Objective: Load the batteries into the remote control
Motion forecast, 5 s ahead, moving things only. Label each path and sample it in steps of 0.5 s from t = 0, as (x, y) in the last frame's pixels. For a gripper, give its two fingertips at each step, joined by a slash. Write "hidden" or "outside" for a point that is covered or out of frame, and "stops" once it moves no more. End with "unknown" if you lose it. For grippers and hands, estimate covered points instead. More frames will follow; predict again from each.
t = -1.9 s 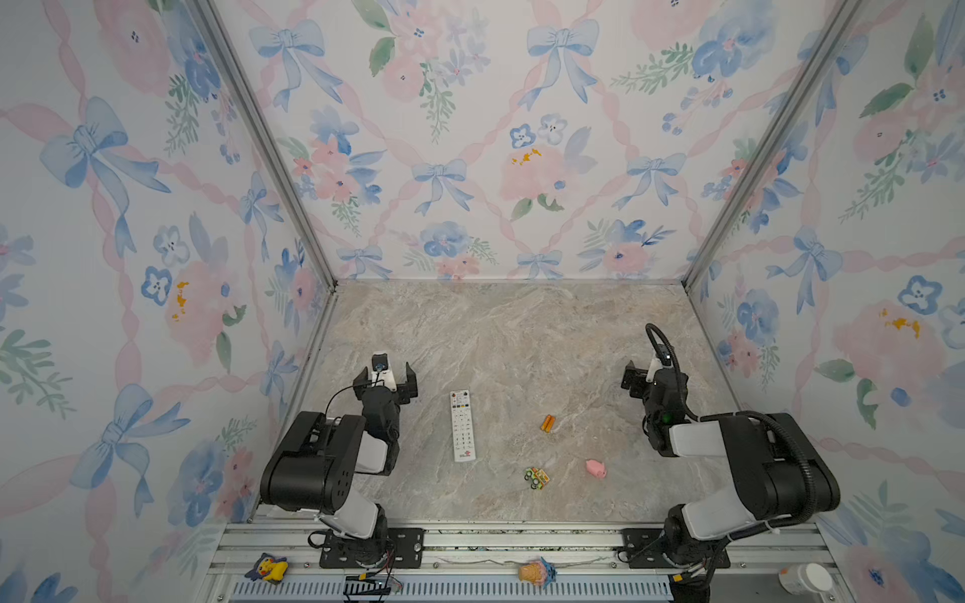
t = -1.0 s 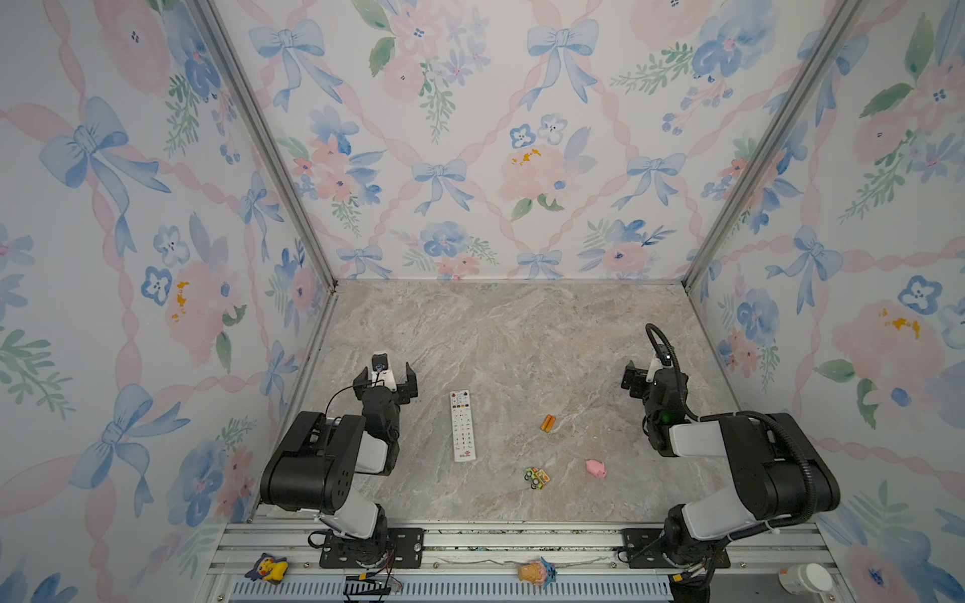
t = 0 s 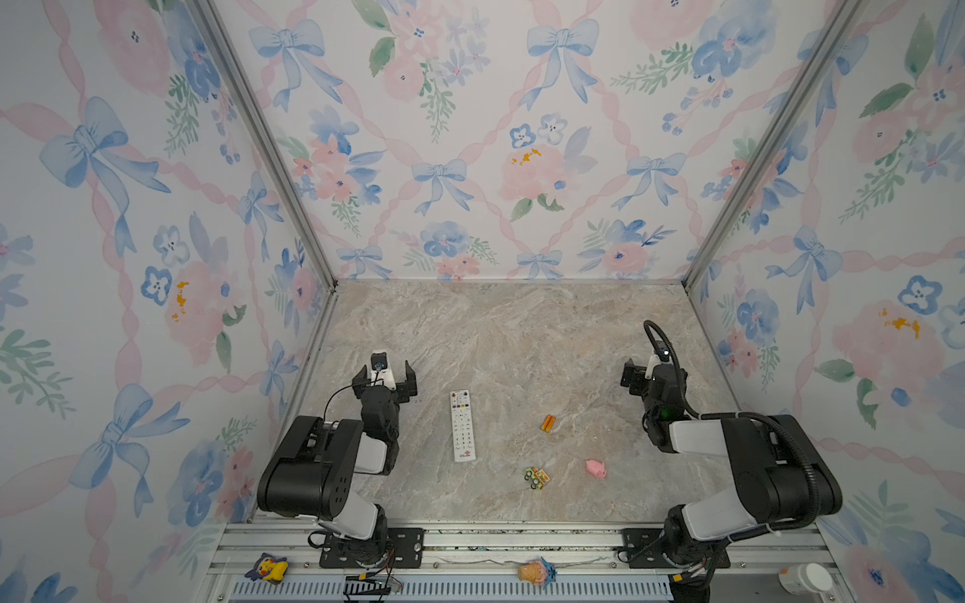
robot's left gripper: (368, 366)/(407, 363) (370, 356)/(409, 353) (386, 352)/(424, 352) (410, 350)/(448, 350) (435, 359)/(471, 358) (441, 365)/(476, 363) (439, 375)/(474, 371) (440, 378)/(475, 373) (445, 394)/(478, 392) (448, 405)/(476, 404) (452, 405)/(471, 404)
robot's right gripper: (630, 361)/(668, 366) (612, 344)/(651, 343) (588, 352)/(627, 347) (575, 356)/(613, 350) (552, 372)/(589, 360) (531, 395)/(562, 373) (526, 415)/(552, 388) (524, 421)/(548, 391) (527, 426)/(551, 396) (529, 427)/(554, 397) (537, 421)/(564, 392)

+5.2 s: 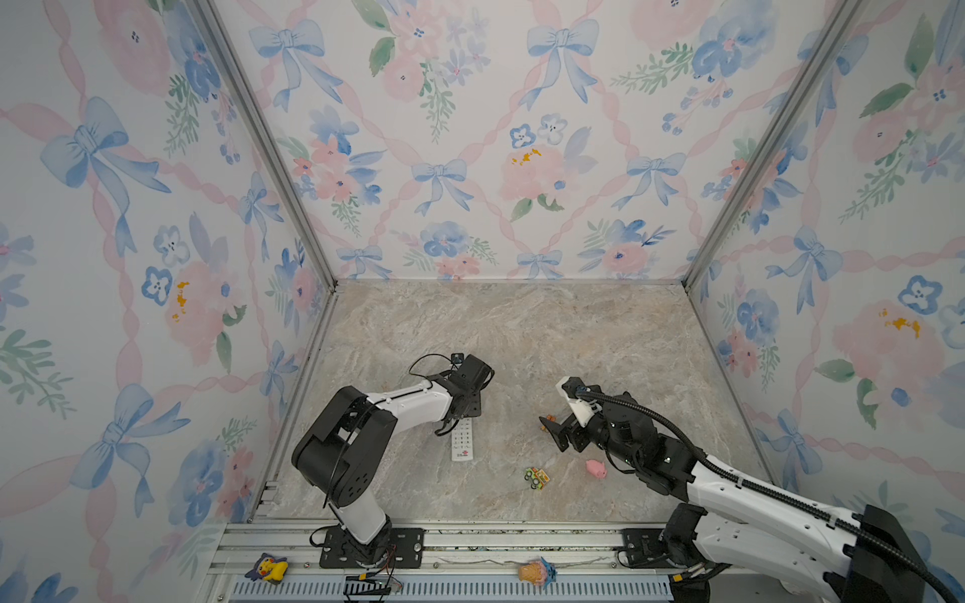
white remote control: (461, 424) (463, 404) (461, 383) (474, 379) (483, 381) (487, 386) (488, 385) (488, 383) (488, 381) (493, 377) (504, 367)
robot's left gripper: (453, 405)/(469, 404) (454, 379)/(470, 377) (455, 357)/(471, 356) (472, 345)/(485, 350) (487, 349)/(496, 359) (491, 354)/(499, 364) (492, 352)/(499, 363) (492, 351)/(499, 362) (492, 350)/(499, 362) (493, 350)/(500, 362) (480, 339)/(502, 358)
robot's right gripper: (541, 418)/(569, 390) (548, 412)/(579, 389) (540, 410)/(564, 385) (520, 417)/(532, 388) (504, 420)/(510, 388) (492, 420)/(492, 387) (486, 424)/(483, 393) (476, 426)/(472, 396) (475, 424)/(471, 403) (478, 421)/(474, 405) (489, 403)/(492, 388)

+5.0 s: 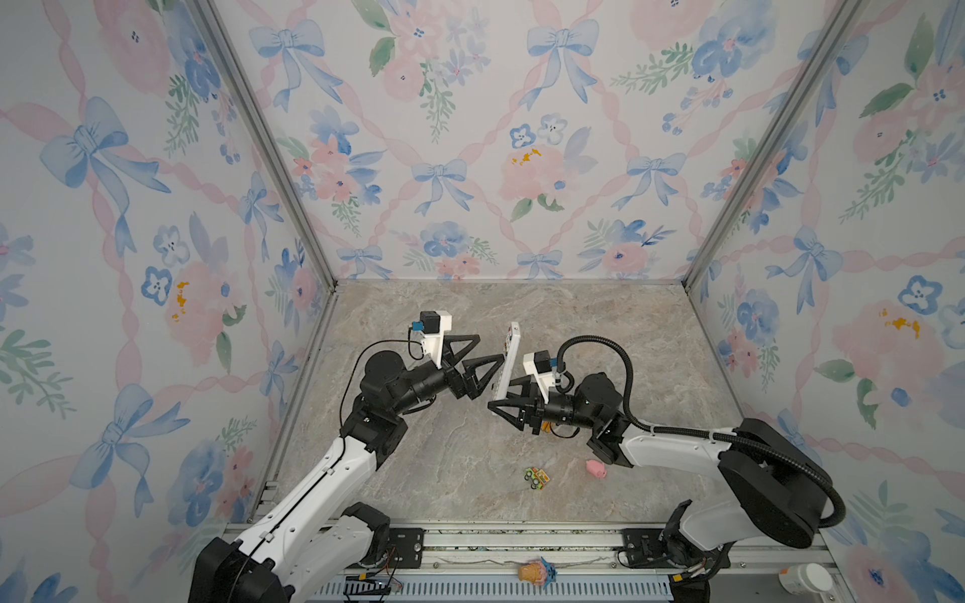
white remote control: (505, 366) (502, 366) (507, 375) (507, 377) (507, 378) (507, 378) (508, 380) (504, 381) (498, 387) (496, 391) (497, 399)
white battery cover: hidden (505, 388) (511, 396) (511, 398) (511, 399) (511, 400) (512, 401) (509, 404) (503, 408) (500, 412) (500, 421)
robot's left gripper: (479, 339)/(502, 358) (476, 338)/(503, 352) (482, 344)/(505, 349) (493, 344)/(511, 346) (496, 344)/(510, 346) (502, 346)/(507, 347) (504, 347)/(509, 348) (499, 347)/(503, 348) (495, 358)/(500, 358) (495, 362)/(500, 363) (501, 368)/(505, 370)
robot's right gripper: (489, 402)/(493, 387) (496, 402)/(508, 389) (502, 407)/(516, 394) (503, 405)/(517, 393) (502, 407)/(517, 394) (503, 407)/(517, 394) (504, 408)/(519, 396) (501, 417)/(527, 389) (513, 421)/(539, 387) (522, 436)/(541, 395) (527, 454)/(538, 407)

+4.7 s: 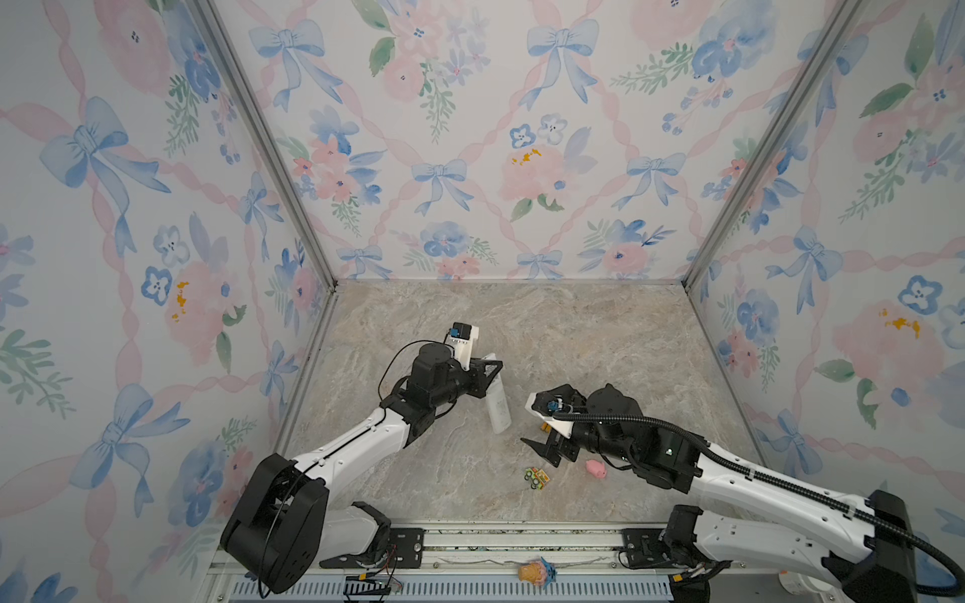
white remote control: (496, 393) (498, 402) (500, 411) (503, 411) (504, 410) (504, 409) (503, 409) (500, 409) stops
white battery cover: (499, 415) (500, 424) (502, 433) (505, 435) (507, 434) (507, 433) (506, 433) hidden hidden hidden hidden
robot's left gripper: (496, 363)/(500, 365) (504, 371)/(508, 372) (507, 380)/(510, 382) (507, 380)/(510, 381) (507, 375)/(511, 376) (508, 376)/(511, 377) (505, 375)/(508, 375) (504, 374)/(507, 374) stops
robot's right gripper: (523, 439)/(540, 396) (527, 460)/(536, 411) (517, 462)/(520, 414) (511, 463)/(512, 416) (509, 463)/(509, 418) (506, 458)/(507, 414) (503, 458)/(504, 415) (501, 455)/(502, 414) (500, 456)/(499, 418) stops

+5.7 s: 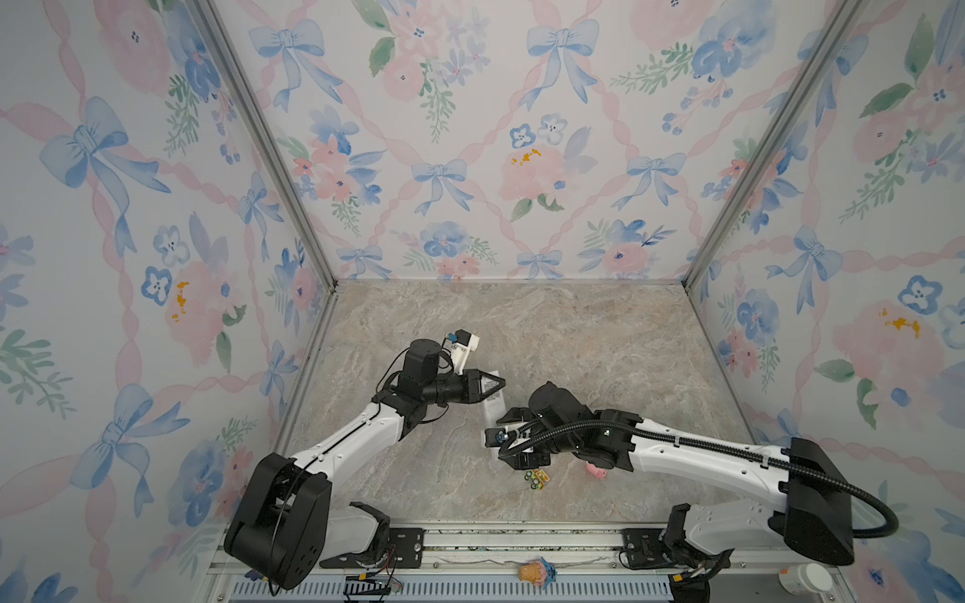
robot's left gripper: (499, 383)/(503, 383) (499, 386)/(502, 386) (499, 387)/(502, 387) (498, 387)/(502, 387) (497, 386)/(501, 386) (496, 383)/(499, 383) (496, 381)/(500, 381) (493, 378)/(497, 377) (485, 369)/(489, 369) stops
robot's right gripper: (500, 459)/(498, 425) (500, 461)/(498, 429) (500, 463)/(498, 431) (500, 464)/(498, 431) (501, 463)/(498, 430) (501, 469)/(498, 426) (499, 470)/(497, 421) (499, 448)/(509, 401) (509, 418)/(535, 387) (495, 421)/(520, 399) (487, 414)/(507, 399)

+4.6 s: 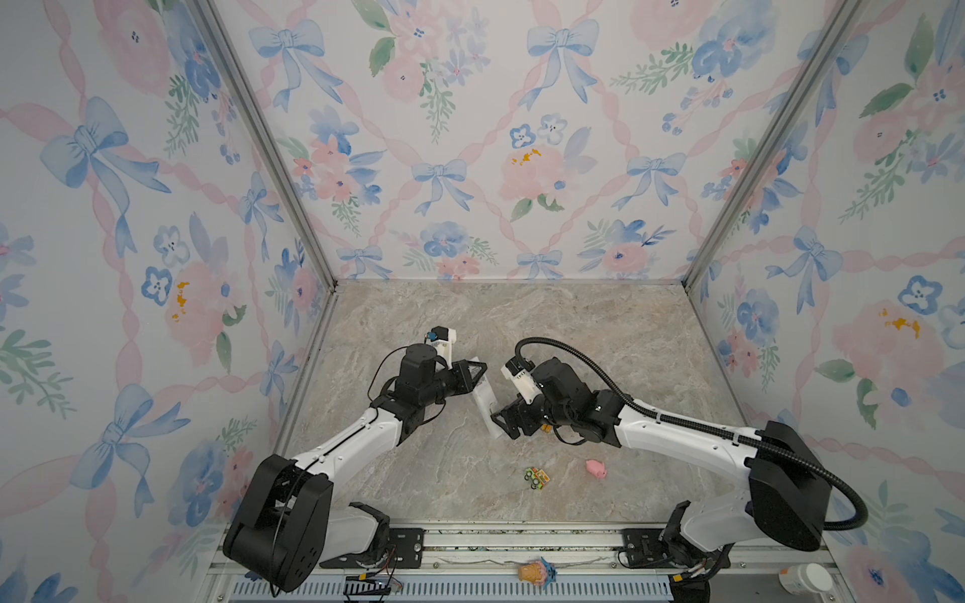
white remote control: (487, 398) (487, 398) (487, 398) (487, 399) (487, 399) (486, 401) (484, 405) (481, 408) (470, 412) (460, 417) (457, 419)
robot's left gripper: (480, 368)/(484, 367) (481, 368)/(485, 367) (480, 368)/(484, 367) (479, 369)/(483, 368) (479, 369)/(483, 368) (477, 369)/(482, 368) (476, 373)/(480, 372) (473, 377)/(477, 376) (459, 383)/(463, 382) (449, 384)/(454, 383) (447, 386)/(452, 385)
robot's right gripper: (493, 417)/(518, 397) (487, 413)/(504, 400) (488, 410)/(499, 402) (488, 409)/(494, 404) (488, 409)/(494, 403) (488, 409)/(494, 403) (484, 410)/(490, 404) (484, 402)/(490, 396) (502, 395)/(508, 389) (508, 400)/(514, 394) (506, 410)/(512, 405)

